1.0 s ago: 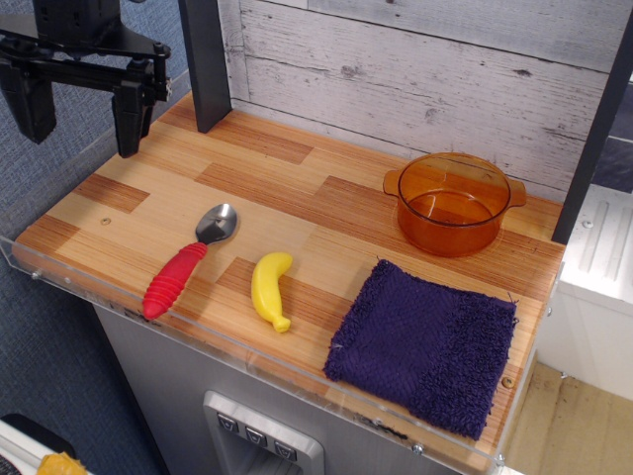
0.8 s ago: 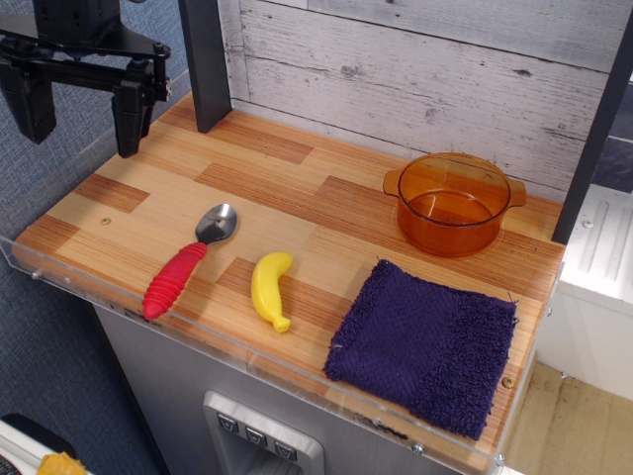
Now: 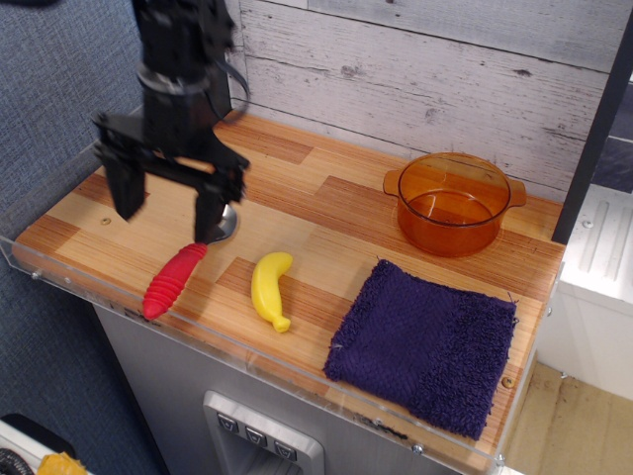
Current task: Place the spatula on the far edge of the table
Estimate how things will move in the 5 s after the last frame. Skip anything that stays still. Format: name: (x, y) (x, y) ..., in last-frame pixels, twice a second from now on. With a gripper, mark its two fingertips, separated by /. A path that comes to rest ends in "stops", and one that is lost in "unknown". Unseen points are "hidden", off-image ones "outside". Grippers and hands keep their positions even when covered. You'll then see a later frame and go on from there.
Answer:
red-handled spoon: (189, 260) (189, 260) (189, 260) (186, 259) (191, 216) (205, 173) (218, 158) (255, 148) (261, 147) (261, 154) (261, 155)
black robot gripper: (128, 218)/(204, 243) (151, 261)/(215, 287) (158, 273)/(209, 295) (161, 275)/(196, 291) (165, 244)/(205, 254) (191, 208)/(227, 202) (224, 184)/(246, 163) (260, 172)/(282, 152) (263, 170)/(286, 147) (258, 172)/(292, 148) (239, 147)/(287, 130)

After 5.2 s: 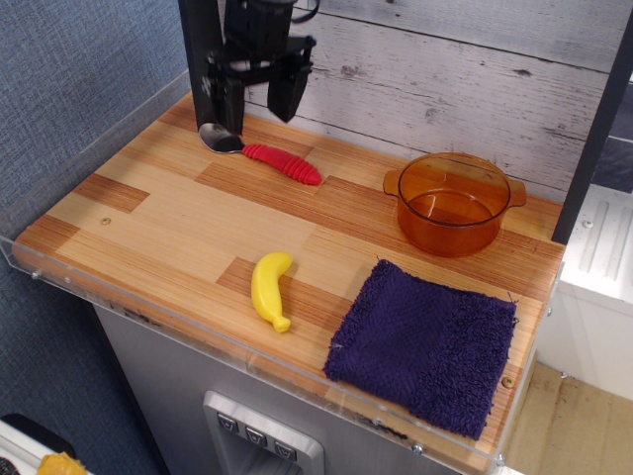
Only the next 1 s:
black robot gripper: (230, 135)/(284, 121) (236, 141)/(305, 140) (276, 168)/(359, 184)

